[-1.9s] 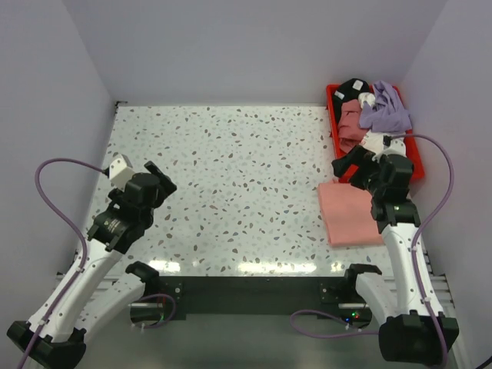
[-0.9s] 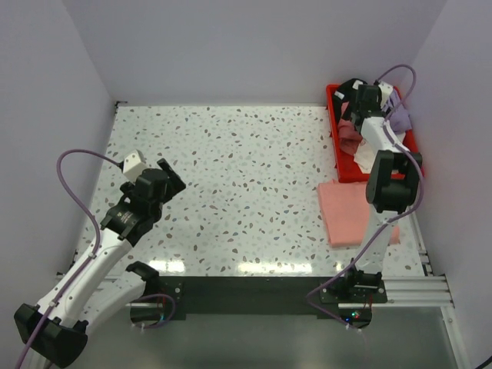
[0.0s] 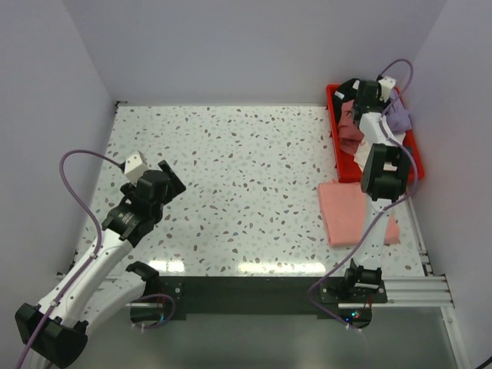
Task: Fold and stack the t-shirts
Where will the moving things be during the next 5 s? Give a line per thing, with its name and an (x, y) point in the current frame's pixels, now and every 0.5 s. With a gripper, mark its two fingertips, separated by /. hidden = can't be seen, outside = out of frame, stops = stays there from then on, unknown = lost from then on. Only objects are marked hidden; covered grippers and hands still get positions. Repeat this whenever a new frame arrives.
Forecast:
purple t-shirt: (387, 110) (387, 110) (352, 126) (291, 140) (251, 161) (254, 186) (261, 189) (260, 190) (243, 193) (237, 195) (234, 196)
robot's left gripper: (152, 193)/(177, 178) (153, 192)/(177, 177) (157, 191)/(180, 177) (163, 196)/(186, 183) (163, 202)/(185, 188) (187, 226)/(209, 216) (199, 218)/(218, 211) (215, 212)/(215, 212) (177, 204)/(177, 204) (162, 210)/(162, 210) (162, 210)/(162, 210)
robot's right gripper: (368, 112)/(381, 118) (376, 119)/(377, 119) (375, 102)/(375, 102) (312, 66)/(312, 66) (254, 84)/(254, 84) (300, 161)/(300, 161) (318, 182)/(323, 183) (316, 187)/(341, 192) (294, 193)/(320, 193) (286, 196)/(311, 200) (289, 196)/(312, 202)

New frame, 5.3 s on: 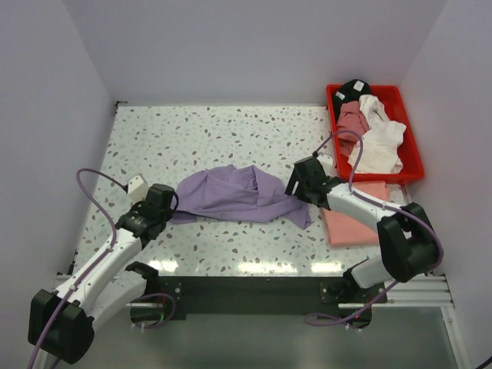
purple t-shirt: (234, 196) (234, 196) (234, 196) (234, 195) (218, 179) (204, 180) (204, 193) (232, 200) (231, 207) (230, 207) (230, 199)
robot's left gripper: (163, 210)/(163, 210) (163, 210)/(163, 210) (163, 210)/(163, 210) (163, 206)/(163, 206) (144, 155)/(144, 155) (49, 115)/(49, 115) (12, 93)/(12, 93) (154, 102)/(177, 97) (150, 123)/(176, 117) (158, 189)/(182, 180) (158, 201)/(181, 191)
robot's right gripper: (290, 190)/(311, 197) (295, 193)/(306, 198) (297, 197)/(305, 199) (303, 194)/(303, 194) (321, 154)/(321, 154) (360, 113)/(360, 113) (382, 97)/(382, 97) (305, 114)/(309, 115) (284, 126)/(309, 128) (274, 185)/(298, 184) (279, 187)/(303, 188)

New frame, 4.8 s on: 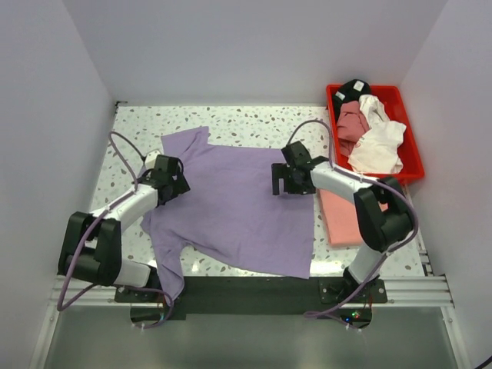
purple t-shirt: (230, 208) (230, 187) (226, 160) stops
robot's left gripper: (157, 199)/(181, 188) (162, 183)/(184, 173) (167, 141)/(188, 133) (147, 178)/(168, 162) (154, 210)/(173, 196) (158, 210)/(169, 202) (165, 206)/(165, 206) (188, 204)/(188, 204) (198, 207)/(214, 203) (179, 234)/(204, 223) (183, 244)/(197, 238)
robot's right gripper: (276, 193)/(301, 192) (279, 163)/(302, 166) (278, 137)/(299, 140) (282, 149)/(305, 152) (283, 178)/(306, 180) (284, 175)/(307, 177) (286, 177)/(310, 179) stops

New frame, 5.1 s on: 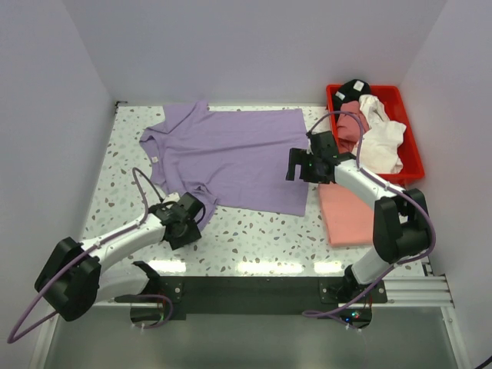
purple t-shirt: (227, 161) (227, 161) (226, 161) (226, 161) (226, 161) (226, 161) (224, 157) (216, 144) (179, 161) (211, 199) (230, 204)
robot's left gripper: (183, 244)/(196, 239) (185, 241)/(191, 238) (182, 236)/(182, 236) (161, 218)/(161, 218) (160, 214)/(160, 214) (160, 213)/(160, 213) (158, 203)/(158, 203) (111, 128)/(111, 128) outside (59, 46)/(59, 46) (164, 109)/(165, 109)
robot's right gripper: (287, 178)/(311, 180) (287, 178)/(311, 180) (289, 178)/(312, 181) (283, 202)/(308, 202) (292, 213)/(310, 213) (295, 211)/(304, 211) (300, 204)/(300, 204) (323, 128)/(323, 128) (375, 102)/(376, 102) (342, 99)/(342, 99) (298, 138)/(298, 138)

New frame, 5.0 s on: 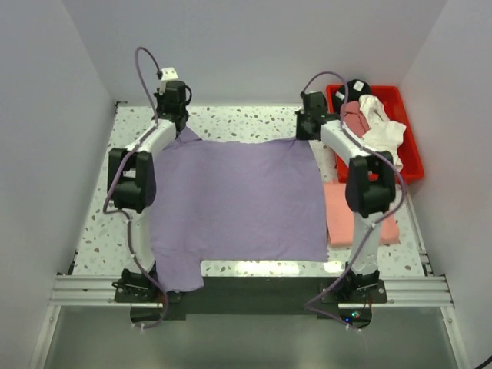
purple t-shirt: (231, 204) (224, 194) (223, 194) (222, 196) (222, 199) (221, 201) (221, 203) (221, 203) (221, 203) (221, 202) (216, 199)
robot's left gripper: (162, 105)/(162, 105) (168, 108)/(169, 108) (155, 125)/(155, 124) (150, 148)/(150, 148) (146, 163)/(146, 163) (146, 182)/(146, 181) (135, 198)/(155, 178) (139, 172)/(155, 158) (142, 162)/(146, 158) (141, 158)/(141, 158) (130, 155)/(130, 155)
robot's right gripper: (300, 136)/(300, 136) (293, 130)/(293, 130) (293, 137)/(293, 137) (298, 134)/(298, 134) (300, 137)/(300, 137) (302, 138)/(302, 138) (294, 142)/(317, 138) (279, 142)/(301, 139) (272, 145)/(292, 144) (274, 145)/(295, 145) (277, 143)/(298, 144)

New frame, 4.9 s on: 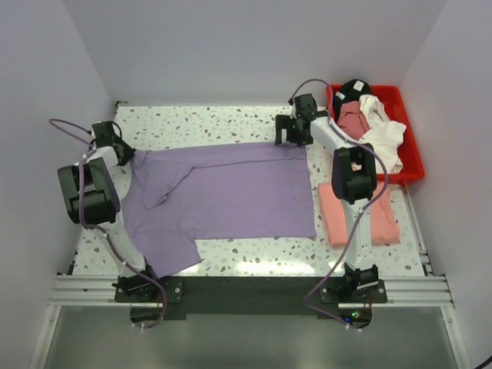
robot's left gripper: (131, 155)/(131, 155) (116, 153)/(120, 150) (132, 158)/(149, 142) (142, 191)/(160, 174) (154, 200)/(171, 184) (158, 202)/(175, 187) (162, 200)/(177, 190) (165, 201)/(173, 195) (167, 197)/(167, 197) (163, 189)/(163, 189) (160, 181)/(160, 181)
robot's right gripper: (277, 144)/(298, 144) (279, 143)/(300, 144) (279, 140)/(300, 139) (298, 141)/(313, 142) (298, 149)/(309, 150) (300, 148)/(309, 149) (301, 153)/(309, 154) (302, 156)/(307, 156) (304, 156)/(304, 156) (304, 154)/(304, 154) (305, 149)/(306, 149)

